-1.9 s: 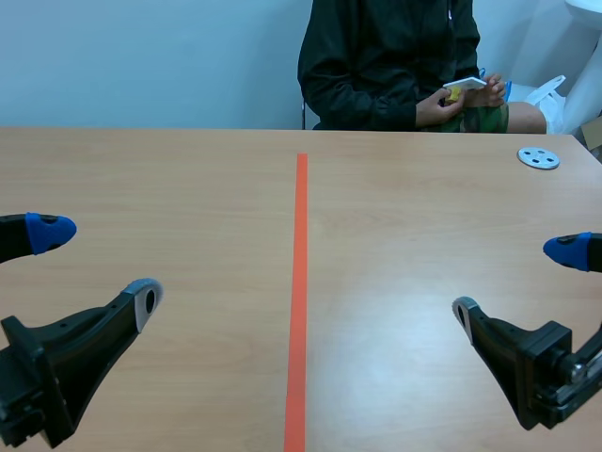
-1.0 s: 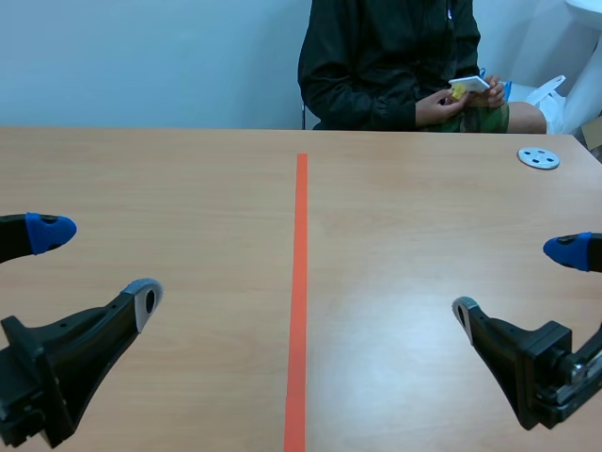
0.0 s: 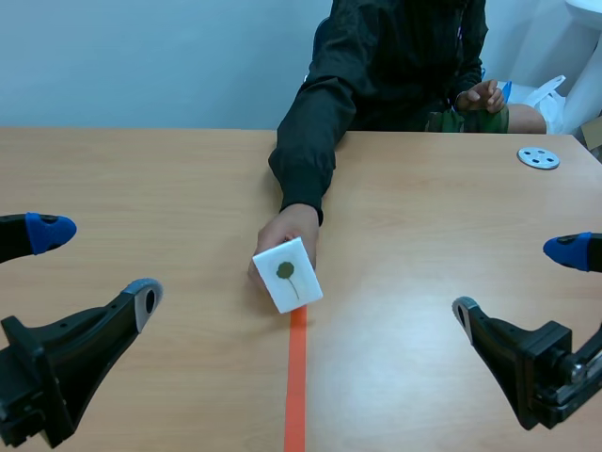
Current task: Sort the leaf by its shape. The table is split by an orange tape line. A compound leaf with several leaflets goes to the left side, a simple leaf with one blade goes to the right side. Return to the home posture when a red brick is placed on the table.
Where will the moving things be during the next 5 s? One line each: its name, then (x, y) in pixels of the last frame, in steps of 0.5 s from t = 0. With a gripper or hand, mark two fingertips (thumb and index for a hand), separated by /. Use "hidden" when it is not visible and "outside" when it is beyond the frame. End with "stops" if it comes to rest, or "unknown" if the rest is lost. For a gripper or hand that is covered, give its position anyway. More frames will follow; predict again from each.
small white card with round leaf on yellow brick: (287, 275) (297, 306) stops
human hand on the left: (292, 237)/(258, 277) (313, 282)/(276, 288) (440, 96)/(437, 122) (446, 67)/(457, 74) (459, 84)/(468, 89) (461, 84)/(469, 90) (462, 84)/(471, 91) (464, 85)/(472, 91) (464, 85)/(472, 90) (464, 85)/(472, 90) (469, 80)/(477, 87)
human hand on the right: (473, 96)/(493, 83) (473, 98)/(494, 85) (469, 99)/(489, 85) (520, 63)/(524, 75) outside outside outside outside outside outside outside
robot's left gripper: (65, 230)/(143, 279) (65, 230)/(143, 279) (65, 230)/(143, 279) (73, 243)/(148, 296) (120, 259)/(183, 320) (178, 279)/(227, 340) (215, 292)/(261, 348) (255, 269)/(301, 322) (279, 275)/(318, 327) (292, 287)/(312, 313) (290, 303)/(294, 307)

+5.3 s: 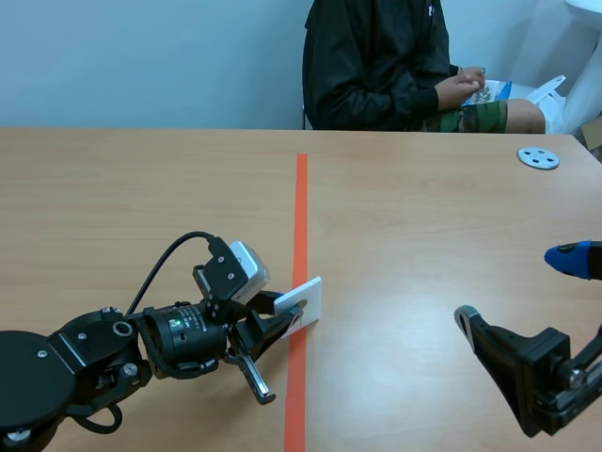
small white card with round leaf on yellow brick: (297, 308) (268, 231) (160, 217) (65, 214) (31, 244) (34, 249) (36, 254) stops
large white card with branched leaf on blue brick: (483, 93) (499, 56) (494, 50) (488, 46) (486, 48) (486, 50) (487, 52) (488, 53) (488, 54) (489, 53) (454, 39)
human hand on the left: (472, 77)/(480, 85) (468, 73)/(480, 82) (465, 66)/(479, 73) (463, 60)/(477, 66) (459, 62)/(475, 67) (459, 63)/(474, 69) (460, 65)/(473, 72) (460, 67)/(473, 71) (461, 69)/(473, 70) (461, 67)/(474, 69) (441, 64)/(451, 78)
human hand on the right: (475, 79)/(483, 83) (510, 35)/(518, 27) (515, 31)/(522, 33) (517, 28)/(523, 37) (514, 33)/(520, 43) (521, 63)/(532, 79) (529, 94)/(544, 115) (531, 107)/(549, 130) stops
robot's left gripper: (292, 304)/(292, 305) (259, 229)/(259, 229) (117, 170)/(118, 170) (61, 215)/(62, 215) (21, 245)/(22, 245) (26, 253)/(27, 252) (10, 252)/(39, 248) (13, 184)/(79, 190) (115, 191)/(172, 248) (142, 240)/(206, 310) (136, 252)/(202, 315)

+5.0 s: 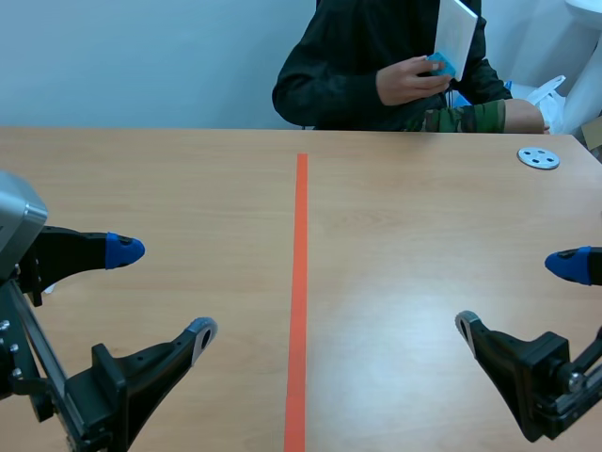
large white card with branched leaf on blue brick: (454, 39) (300, 250) (296, 295) (300, 300) (300, 300) (300, 300) (300, 300) (300, 300) (300, 295) (339, 271) (438, 231)
human hand on the left: (441, 64)/(451, 78) (303, 237)/(261, 268) (314, 286)/(265, 296) (421, 155)/(402, 164) (486, 78)/(489, 86) (483, 88)/(489, 95) (484, 89)/(491, 96) stops
human hand on the right: (530, 109)/(547, 131) outside outside outside (485, 92)/(495, 103) (482, 91)/(492, 98) outside outside outside outside outside
robot's right gripper: (466, 323)/(547, 270) (465, 322)/(547, 270) (467, 327)/(548, 275) (464, 316)/(543, 263) (451, 310)/(520, 251) (385, 308)/(435, 252) (307, 329)/(351, 265) (290, 321)/(321, 272) (305, 298)/(309, 292) (323, 262)/(325, 258) (479, 165)/(482, 164)

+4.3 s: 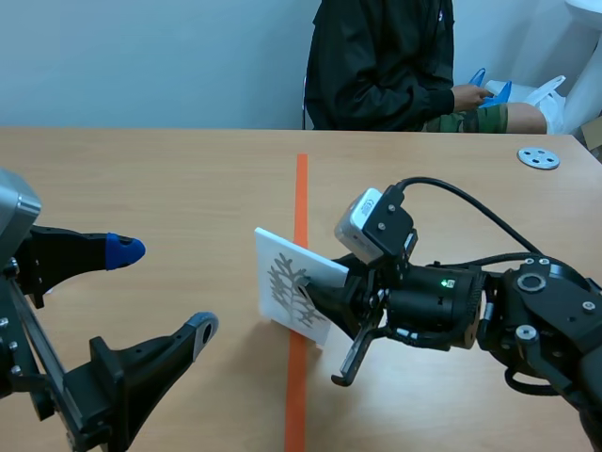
large white card with branched leaf on blue brick: (299, 287) (398, 247) (497, 207) (562, 198) (564, 195) (549, 213) (546, 220) stops
human hand on the left: (485, 89)/(495, 95) (484, 88)/(494, 95) (482, 86)/(493, 94) (478, 74)/(487, 85) (470, 69)/(485, 77) (466, 72)/(483, 80) (465, 72)/(483, 81) (466, 72)/(483, 81) (465, 71)/(483, 79) (465, 70)/(483, 76) (464, 68)/(483, 73)
human hand on the right: outside outside outside (498, 44)/(510, 43) (508, 61)/(508, 73) (519, 102)/(521, 121) stops
robot's left gripper: (137, 251)/(202, 310) (137, 251)/(202, 310) (137, 251)/(202, 310) (137, 246)/(203, 304) (137, 246)/(203, 304) (137, 241)/(203, 299) stops
robot's right gripper: (302, 287)/(305, 283) (402, 193)/(405, 191) (535, 156)/(539, 155) (569, 192)/(574, 193) (559, 186)/(564, 187) (551, 205)/(556, 205) (537, 205)/(570, 206) (533, 148)/outside (514, 133)/(597, 117) (462, 209)/(542, 180) (422, 254)/(499, 222)

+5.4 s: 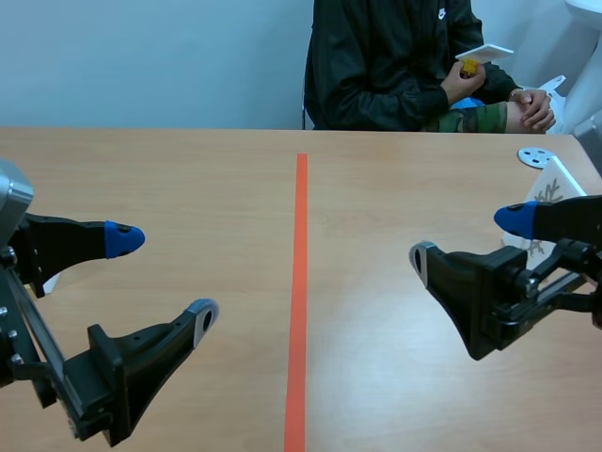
white card with ginkgo leaf on yellow brick: (483, 56) (435, 48) (366, 187) (296, 327) (299, 327) stops
human hand on the left: (461, 63)/(482, 66) (417, 56)/(435, 66) (367, 181)/(347, 189) (318, 306)/(259, 313) (358, 252)/(281, 276) (485, 49)/(495, 59) (475, 72)/(493, 84) (472, 80)/(491, 92) (474, 79)/(489, 90) (476, 78)/(488, 88) (477, 80)/(492, 94)
human hand on the right: (522, 102)/(523, 120) (520, 100)/(523, 121) (523, 105)/(529, 121) (527, 109)/(534, 121) (525, 108)/(531, 121) (495, 100)/(515, 116) (521, 83)/(537, 98) outside outside outside outside
robot's left gripper: (137, 239)/(203, 297) (137, 239)/(203, 297) (137, 239)/(203, 297) (137, 240)/(203, 297) (137, 246)/(203, 307) (156, 270)/(213, 328) (214, 285)/(258, 346) (261, 288)/(307, 346) (286, 303)/(311, 338) (298, 319)/(301, 324) (301, 317)/(301, 318)
robot's right gripper: (417, 259)/(492, 223) (387, 274)/(458, 224) (388, 274)/(460, 225) (388, 274)/(460, 225) (390, 276)/(462, 225) (390, 277)/(462, 226) (396, 279)/(469, 226) (400, 281)/(473, 227) stops

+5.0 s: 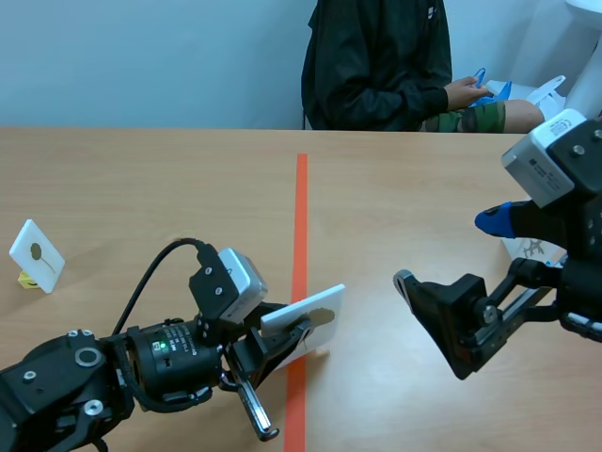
white card with ginkgo leaf on yellow brick: (302, 329) (227, 302) (86, 272) (35, 301) (18, 305) (8, 308) stops
narrow white leaf card on red brick: hidden hidden (510, 50) (478, 65) (476, 67) (477, 69) (476, 69) (476, 70) (477, 69) (473, 60) (462, 31)
human hand on the left: (477, 80)/(492, 94) (480, 82)/(493, 95) (477, 81)/(493, 94) (468, 76)/(482, 83) (466, 77)/(481, 82) (465, 79)/(479, 81) (464, 81)/(478, 82) (464, 82)/(479, 82) (465, 80)/(481, 81) (460, 70)/(477, 74) (450, 47)/(467, 48)
human hand on the right: outside outside (520, 35)/(527, 31) (491, 43)/(490, 52) (491, 44)/(492, 52) (505, 88)/(522, 102) (504, 99)/(530, 113) (500, 99)/(530, 113) stops
robot's left gripper: (301, 317)/(301, 318) (226, 289)/(226, 289) (63, 244)/(64, 244) (26, 288)/(27, 288) (4, 296)/(4, 296) outside outside/(11, 292) outside (61, 166)/(129, 204) (134, 216)/(201, 264) (131, 239)/(202, 281)

